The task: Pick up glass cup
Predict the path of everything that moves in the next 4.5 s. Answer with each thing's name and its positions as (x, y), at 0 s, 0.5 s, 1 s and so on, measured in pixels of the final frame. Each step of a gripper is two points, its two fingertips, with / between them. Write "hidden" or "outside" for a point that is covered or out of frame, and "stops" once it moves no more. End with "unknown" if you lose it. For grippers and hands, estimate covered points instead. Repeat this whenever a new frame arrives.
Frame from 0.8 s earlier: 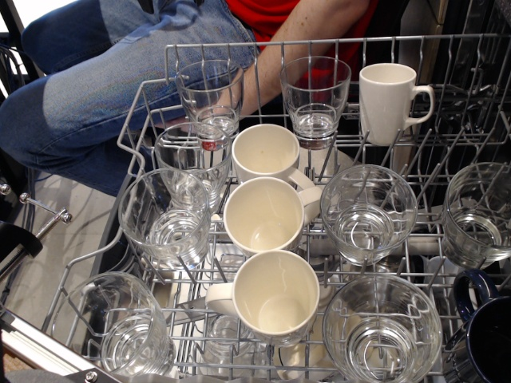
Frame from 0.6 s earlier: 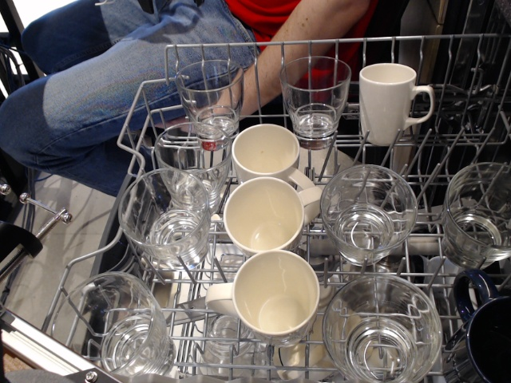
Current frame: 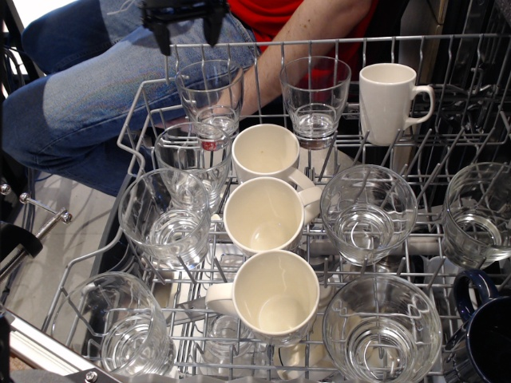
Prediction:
clear glass cup: (212, 97) (212, 97) (212, 97) (212, 97) (212, 97) (217, 96) (224, 93) (225, 90) (221, 76) (217, 62)
black robot gripper: (166, 55)/(212, 45) (168, 73)/(212, 60) (172, 97)/(214, 84) (177, 116)/(214, 102) (182, 115)/(210, 99) (185, 106)/(197, 99) (192, 91)/(202, 86) (194, 81)/(204, 77) (186, 65)/(196, 61) (180, 51)/(191, 46)

